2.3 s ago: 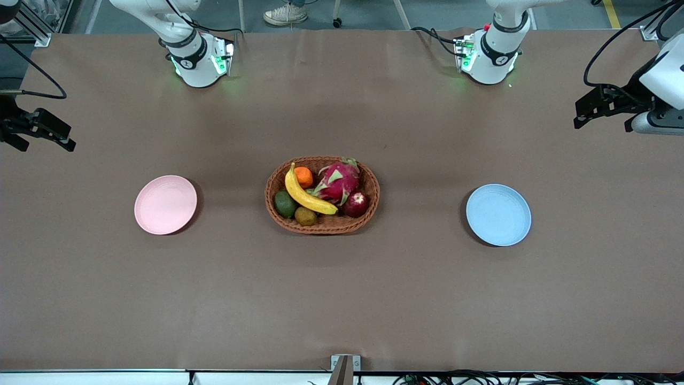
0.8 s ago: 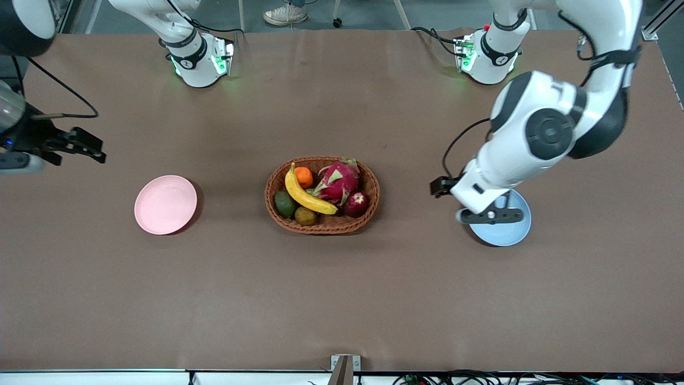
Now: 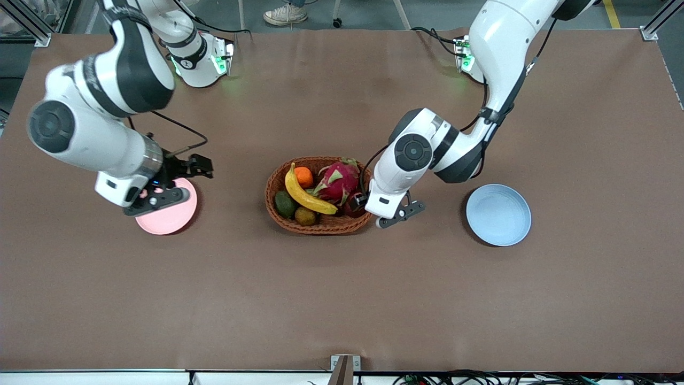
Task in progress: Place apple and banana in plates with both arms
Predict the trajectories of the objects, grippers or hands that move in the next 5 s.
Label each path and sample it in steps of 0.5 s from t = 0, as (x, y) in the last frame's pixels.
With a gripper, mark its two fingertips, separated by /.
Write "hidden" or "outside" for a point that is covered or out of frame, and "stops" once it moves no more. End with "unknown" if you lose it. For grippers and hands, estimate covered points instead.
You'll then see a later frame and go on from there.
red apple: (357, 203) (357, 203) (357, 203) (359, 204) (375, 210) (392, 216) (442, 217) (486, 215) (500, 213) stops
robot's left gripper: (358, 207)/(385, 195) (348, 208)/(372, 195) (347, 210)/(366, 198) (347, 209)/(363, 199) (348, 210)/(364, 199) (383, 220)/(400, 208) (459, 225)/(478, 216) (485, 221)/(505, 213) (517, 220)/(536, 214) (501, 215)/(519, 210) (497, 214)/(517, 209)
robot's right gripper: (176, 186)/(209, 175) (231, 207)/(259, 194) (272, 214)/(294, 201) (280, 212)/(297, 200) (289, 208)/(304, 194) (291, 207)/(306, 192) (293, 206)/(306, 191) (294, 206)/(306, 191) (295, 204)/(307, 188) (297, 201)/(308, 185) (299, 199)/(306, 190)

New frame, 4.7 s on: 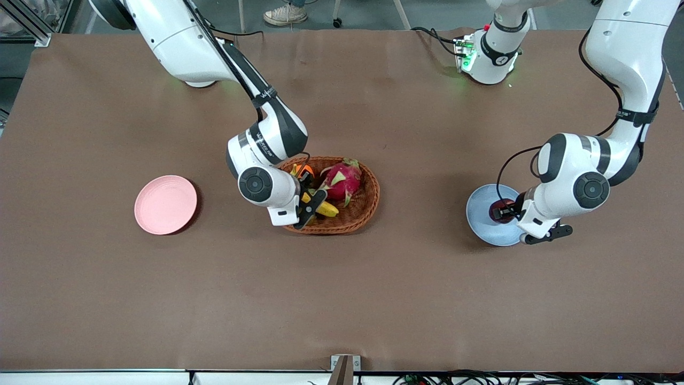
yellow banana: (306, 196) (307, 193) (303, 197) (247, 207) (165, 218) (153, 206) (153, 204) stops
robot's left gripper: (498, 214)/(516, 209) (496, 216)/(523, 209) (513, 211)/(546, 203) (558, 185)/(600, 179) (590, 143)/(639, 141) (580, 115)/(626, 115) (562, 112)/(606, 114) (568, 113)/(613, 114) (571, 115)/(617, 115) (577, 117)/(623, 117) (577, 118)/(623, 118)
robot's right gripper: (297, 201)/(308, 186) (300, 200)/(306, 190) (296, 204)/(302, 194) (237, 207)/(246, 199) (151, 214)/(161, 210) (143, 200)/(152, 198) (151, 193)/(161, 191) (128, 206)/(151, 200) (92, 209)/(121, 206) (38, 199)/(77, 199) (3, 185)/(48, 187)

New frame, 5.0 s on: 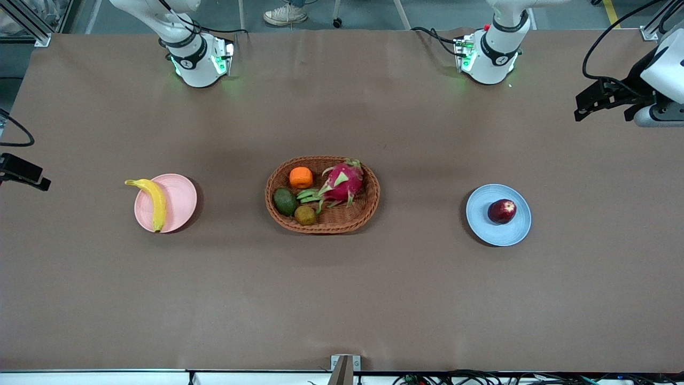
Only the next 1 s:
robot's right gripper: (3, 185)/(48, 186) (13, 169)/(56, 171) (25, 154)/(66, 155)

